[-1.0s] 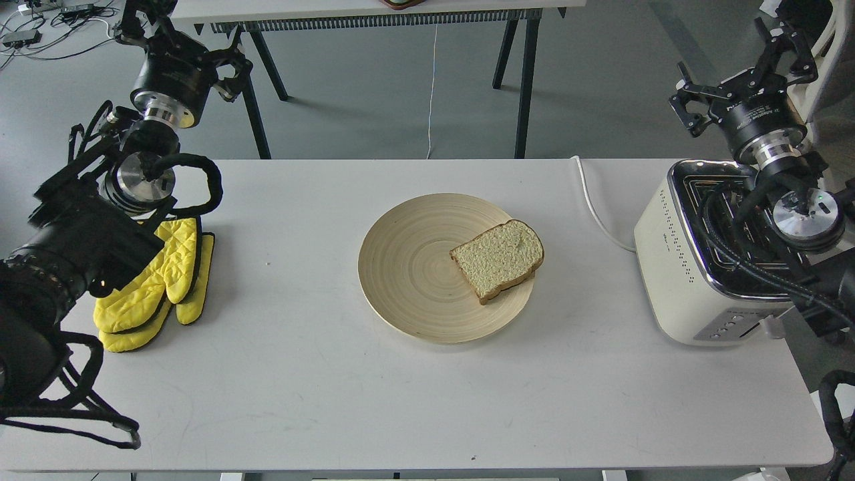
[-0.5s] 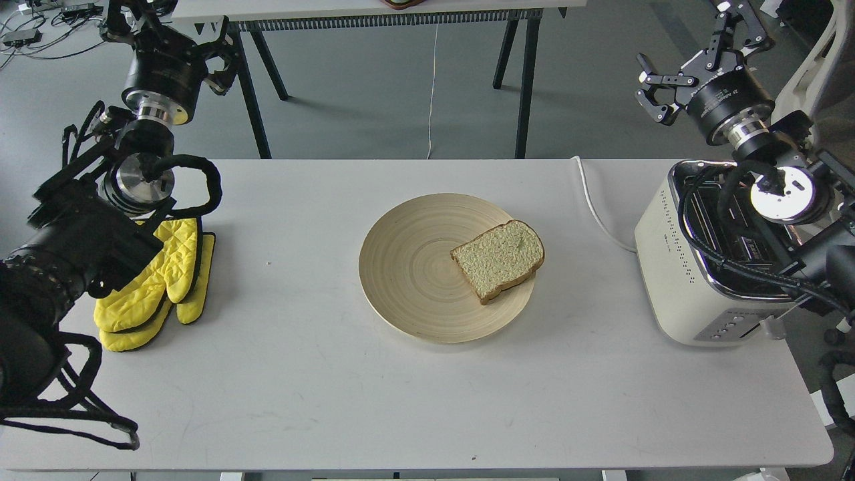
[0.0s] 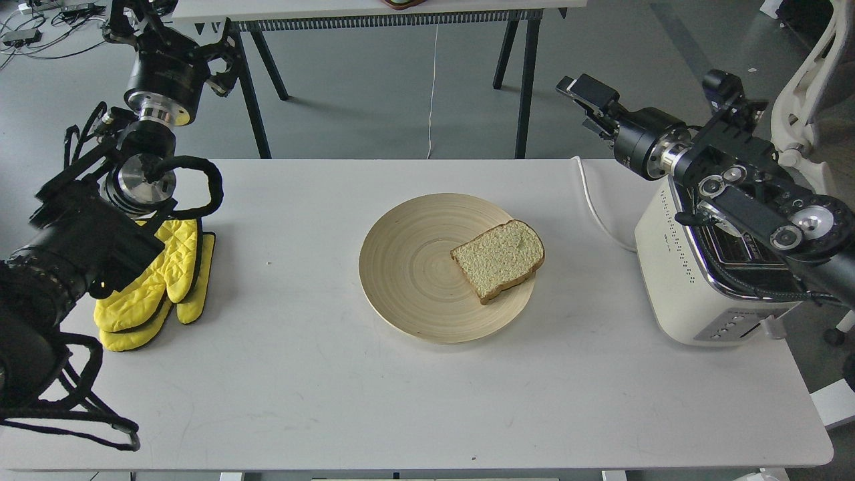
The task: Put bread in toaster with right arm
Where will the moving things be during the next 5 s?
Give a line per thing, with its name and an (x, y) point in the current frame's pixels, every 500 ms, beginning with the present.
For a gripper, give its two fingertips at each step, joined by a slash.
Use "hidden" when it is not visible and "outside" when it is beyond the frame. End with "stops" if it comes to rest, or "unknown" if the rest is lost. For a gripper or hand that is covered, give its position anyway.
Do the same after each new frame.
slice of bread: (497, 259) (497, 259) (496, 259) (493, 260) (531, 224) (599, 161) (669, 101) (786, 125) (770, 181) (750, 202) (734, 214)
robot's right gripper: (563, 91)/(587, 122) (535, 204)/(564, 209) (528, 237)/(556, 240) (526, 241)/(538, 243) (538, 243)/(538, 243) (547, 206)/(547, 206) (707, 84)/(707, 84) outside (834, 152)/(835, 152) (797, 181)/(798, 181) (752, 165)/(811, 172)

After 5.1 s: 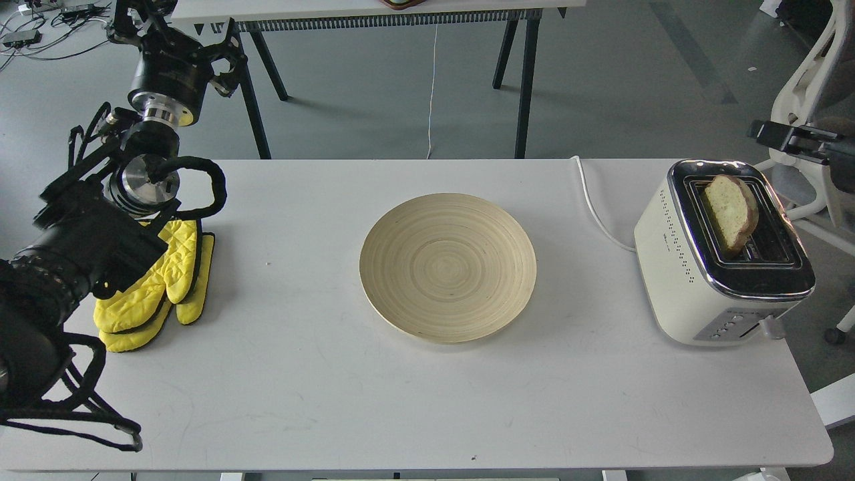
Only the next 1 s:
robot's right gripper: (751, 135)/(807, 148) outside outside/(698, 25)

